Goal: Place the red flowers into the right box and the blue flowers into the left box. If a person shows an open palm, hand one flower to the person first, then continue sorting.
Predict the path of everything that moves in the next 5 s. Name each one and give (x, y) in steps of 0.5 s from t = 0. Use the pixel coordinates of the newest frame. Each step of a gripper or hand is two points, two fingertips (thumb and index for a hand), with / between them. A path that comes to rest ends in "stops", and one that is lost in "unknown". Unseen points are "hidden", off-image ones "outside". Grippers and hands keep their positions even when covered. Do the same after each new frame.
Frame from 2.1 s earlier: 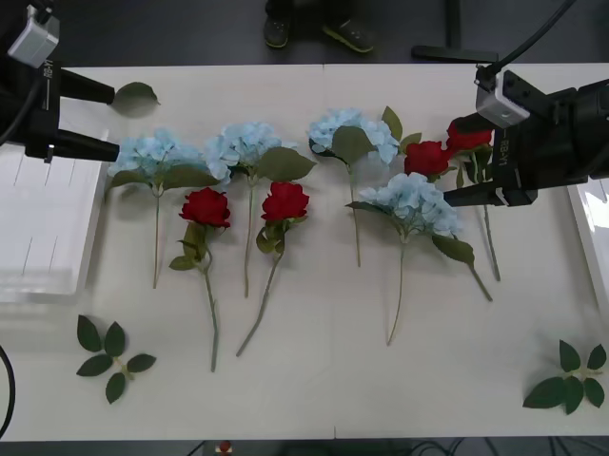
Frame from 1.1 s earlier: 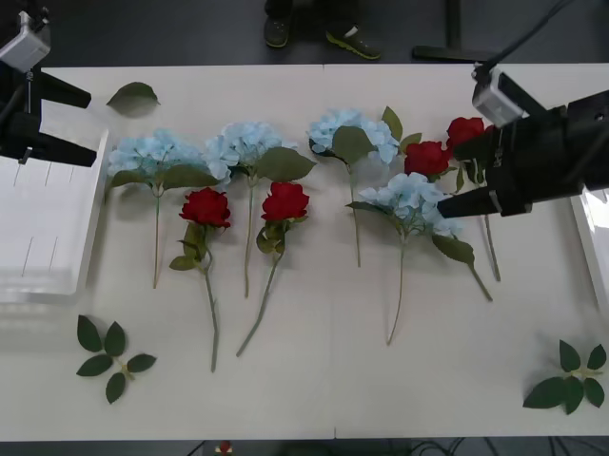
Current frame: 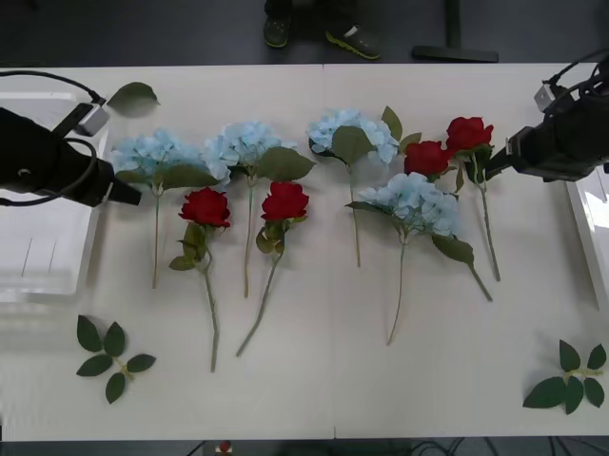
blue hydrangea: (159, 188) (159, 188) (159, 188) (159, 188) (159, 188) (150, 182) (135, 173) (51, 159) (23, 170) (15, 187) (8, 201)
red rose: (477, 179) (477, 179) (477, 179) (480, 178) (488, 181) (530, 157) (593, 115) hidden hidden hidden hidden
left gripper: (133, 189)/(140, 199) (158, 202)/(164, 210) (154, 207)/(175, 212) (151, 212)/(182, 217) (153, 216)/(172, 219) (145, 209)/(152, 211) (126, 197)/(133, 199) (40, 187)/(47, 189) (13, 194)/(19, 196) (6, 206)/(9, 208) (0, 214)/(5, 218)
right gripper: (489, 165)/(484, 174) (471, 182)/(460, 190) (481, 188)/(458, 194) (488, 191)/(470, 195) (494, 191)/(485, 193) outside outside outside outside outside outside

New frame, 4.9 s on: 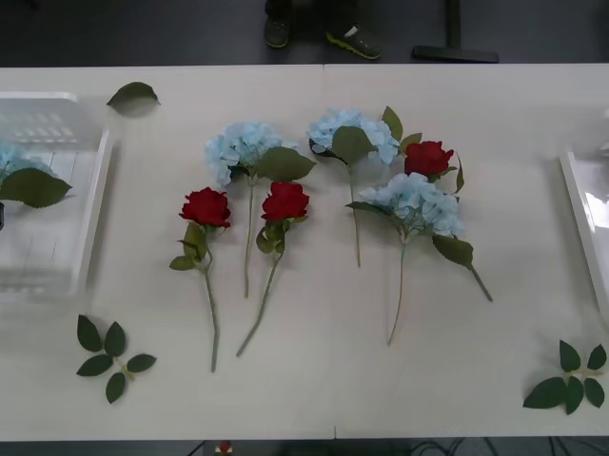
red rose: (443, 205) (443, 205) (443, 205) (443, 205) (443, 205) (444, 205) (445, 204) (463, 189) (541, 127) hidden hidden
left gripper: (0, 215)/(2, 218) (0, 210)/(15, 219) (38, 180)/(56, 189) (108, 198)/(129, 203) (165, 223)/(196, 222) (185, 235)/(220, 229) (183, 246)/(216, 241) (186, 252)/(218, 247) (188, 258)/(221, 254) (191, 261)/(211, 259) (192, 261)/(199, 261)
right gripper: outside (563, 192)/(546, 199) (513, 220)/(491, 225) (492, 230)/(469, 234) (472, 236)/(449, 242) (462, 237)/(442, 243) (458, 237)/(450, 241) (476, 224)/(469, 228) (561, 173)/(555, 176) outside outside

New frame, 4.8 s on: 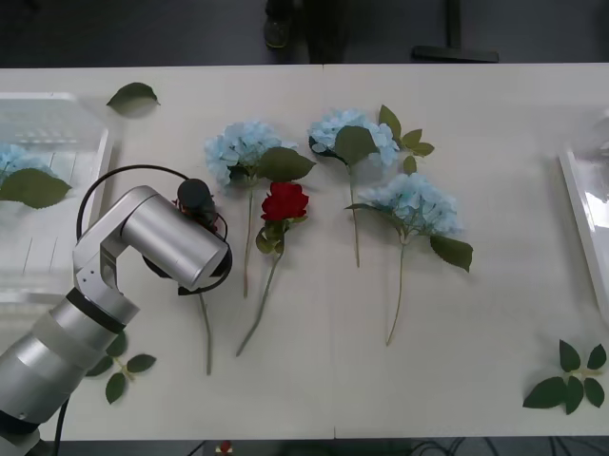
red rose: (198, 262) (195, 258) (186, 227) (180, 222) (178, 220) (178, 220) (178, 220) (178, 220) (176, 223) stops
blue hydrangea: (409, 237) (409, 237) (409, 237) (409, 237) (409, 237) (409, 237) (409, 237) (409, 237) (409, 237) (410, 237) (423, 186)
left gripper: (193, 262)/(201, 262) (190, 259)/(197, 259) (179, 231)/(185, 231) (173, 226)/(180, 226) (171, 224)/(178, 224) stops
right gripper: outside outside outside outside (607, 158)/(594, 164) (545, 207)/(529, 213) (479, 247)/(455, 252) (436, 258)/(405, 261) (415, 268)/(379, 269) (408, 268)/(389, 268) (419, 212)/(411, 213)
human hand: outside outside outside (232, 97)/(304, 157) (232, 93)/(302, 154) (229, 87)/(298, 148) (222, 82)/(291, 144) (214, 81)/(284, 143) (218, 83)/(286, 145) (222, 88)/(290, 149) (224, 91)/(291, 150)

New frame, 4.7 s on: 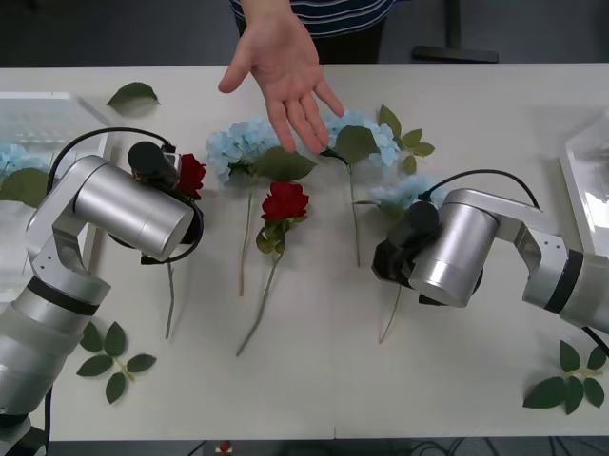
red rose: (175, 225) (175, 225) (175, 225) (175, 225) (175, 225) (175, 225) (175, 225) (175, 225) (175, 225) (179, 215) (187, 189)
blue hydrangea: (411, 237) (431, 152) (451, 66) (463, 14) hidden hidden hidden hidden hidden hidden hidden
left gripper: (168, 228)/(175, 228) (168, 228)/(175, 228) (168, 228)/(175, 228) (168, 228)/(175, 228) (168, 228)/(175, 228) (168, 228)/(175, 228) (168, 228)/(175, 228) (168, 228)/(175, 228) (168, 228)/(175, 228) (173, 218)/(179, 219) (183, 193)/(189, 196)
right gripper: (405, 266)/(398, 266) (427, 177)/(420, 178) (449, 88)/(442, 90) (462, 34)/(455, 37) outside outside outside outside outside outside (432, 44)/(502, 74)
human hand: (223, 90)/(290, 150) (225, 91)/(291, 149) (227, 92)/(292, 149) (258, 73)/(313, 131) (325, 32)/(354, 86) (363, 10)/(366, 36) outside outside outside outside outside

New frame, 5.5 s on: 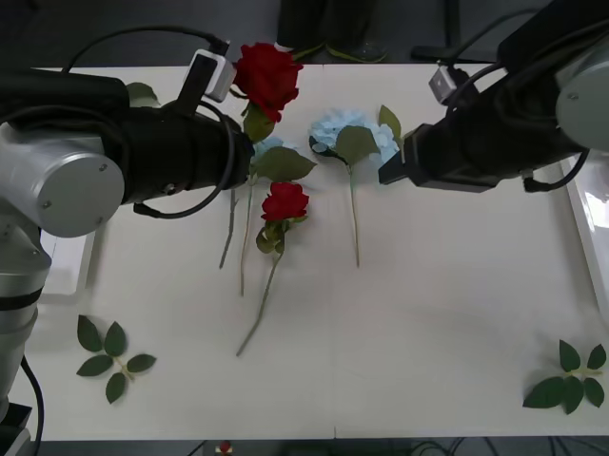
red rose: (251, 133) (305, 95) (331, 81) (335, 78) (337, 78) (336, 79) (334, 78) (352, 67) (434, 45) (514, 33) hidden
left gripper: (245, 147)/(250, 150) (307, 106)/(311, 110) (340, 92)/(343, 96) (345, 89)/(349, 93) (348, 89)/(351, 93) (348, 90)/(352, 94) (348, 90)/(352, 92) (352, 93)/(361, 86) (343, 105)/(358, 94) (294, 130)/(307, 123) (238, 163)/(253, 158)
right gripper: (398, 169)/(379, 177) (406, 166)/(391, 172) (413, 184)/(403, 186) (376, 198)/(365, 201) (344, 199)/(329, 199) (327, 202)/(309, 201) (335, 200)/(329, 195) (343, 187)/(337, 183) (405, 162)/(399, 159) (478, 146)/(472, 144) outside

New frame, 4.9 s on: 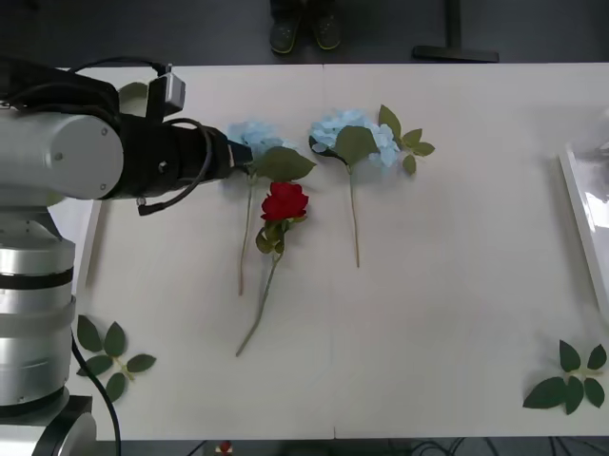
left gripper: (240, 159)/(252, 154) (230, 180)/(255, 175) (226, 193)/(257, 186) (226, 197)/(266, 199) (224, 200)/(266, 204) (227, 202)/(256, 206) (235, 204)/(243, 206) stops
right gripper: outside outside outside outside outside (576, 157)/(558, 165) (477, 168)/(453, 173) (398, 189)/(366, 190) (372, 199)/(337, 196) (367, 203)/(330, 201) (364, 204)/(337, 202)

